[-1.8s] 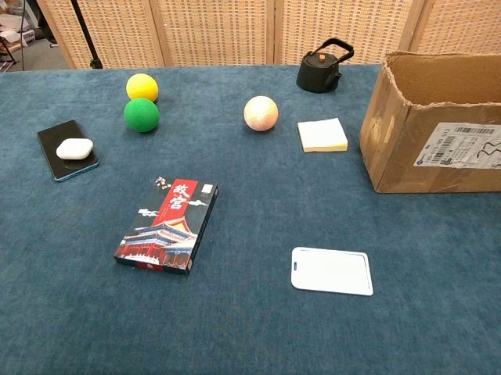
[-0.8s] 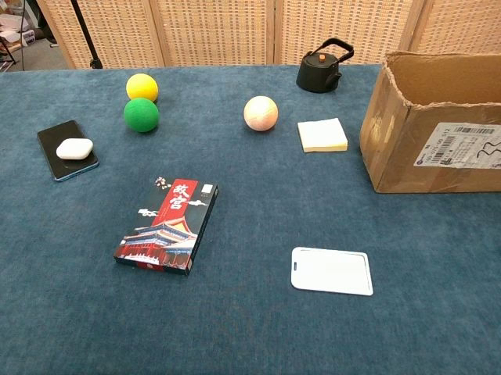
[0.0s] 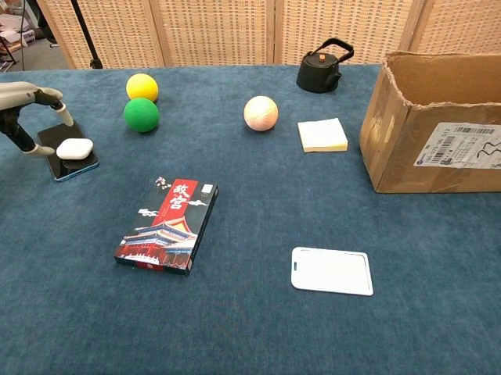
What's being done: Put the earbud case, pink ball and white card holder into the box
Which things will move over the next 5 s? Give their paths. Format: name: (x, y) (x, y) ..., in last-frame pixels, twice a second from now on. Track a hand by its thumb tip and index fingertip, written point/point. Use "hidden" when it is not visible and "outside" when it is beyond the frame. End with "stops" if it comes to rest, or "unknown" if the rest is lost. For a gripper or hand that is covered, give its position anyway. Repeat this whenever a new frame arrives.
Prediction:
white earbud case: (74, 148) (74, 148) (74, 147) (105, 121) (192, 160) (243, 174) (260, 189) (264, 197) stops
left robot hand: (52, 152)/(70, 123) (67, 162)/(83, 138) (67, 160)/(82, 137) (96, 136)/(115, 109) (179, 175)/(204, 147) (233, 187)/(253, 160) (219, 162)/(248, 95) outside outside outside outside
right robot hand: outside outside outside outside outside outside outside outside outside (389, 159)/(290, 45) (316, 186)/(256, 112)

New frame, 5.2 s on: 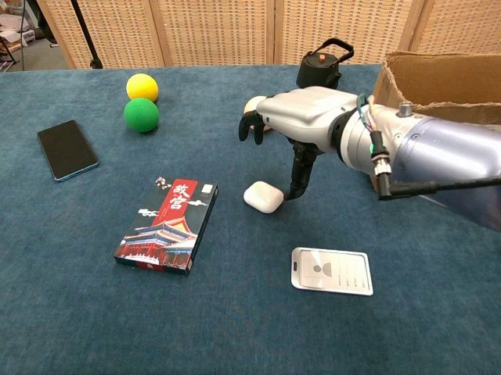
white earbud case: (264, 197) (264, 197) (264, 197) (265, 200) (253, 185) (285, 27) (425, 5) (454, 61) hidden hidden hidden
right robot hand: (287, 197)/(243, 138) (280, 218)/(246, 162) (275, 219)/(248, 180) (272, 219)/(251, 187) (261, 206)/(239, 170) (294, 55)/(271, 6) (428, 32)/(409, 0) (467, 78)/(435, 34) (429, 48)/(384, 0) (313, 54)/(270, 0) (271, 103)/(243, 49)

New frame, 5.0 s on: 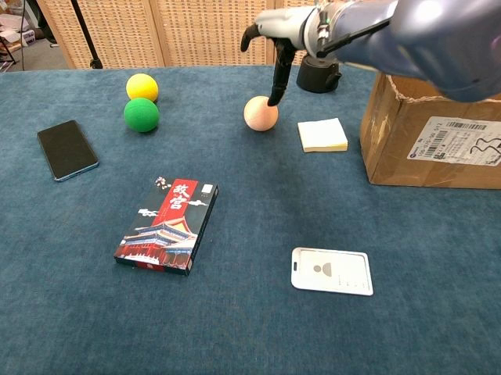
pink ball: (261, 113) (261, 113) (262, 119) (240, 97) (240, 0) (408, 0) (458, 59) hidden hidden hidden hidden
right robot hand: (271, 103)/(243, 49) (271, 125)/(247, 83) (262, 134)/(247, 108) (240, 114)/(225, 84) (243, 10)/(224, 0) (410, 15)/(384, 0) (463, 83)/(430, 48) (481, 65)/(446, 0) (471, 205)/(375, 129) (428, 275)/(341, 212) (393, 297)/(315, 232)

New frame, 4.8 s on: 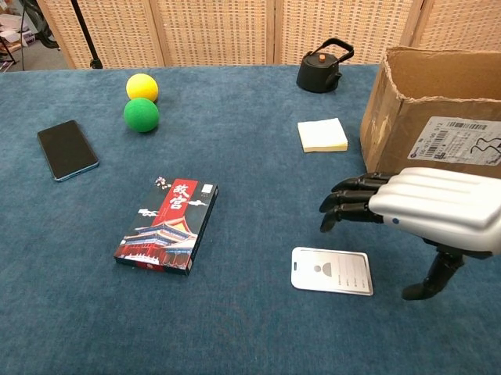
white card holder: (331, 271) (331, 271) (328, 267) (325, 264) (325, 263) (325, 263) (326, 266) (327, 196) (345, 75) (405, 8) (428, 42)
right robot hand: (406, 295)/(324, 230) (374, 300)/(301, 236) (358, 291)/(292, 226) (352, 283)/(289, 218) (352, 286)/(288, 221) (352, 292)/(300, 236) (349, 292)/(305, 246) (350, 224)/(305, 171) (364, 109)/(323, 55) (417, 38)/(386, 0) (437, 68)/(412, 26)

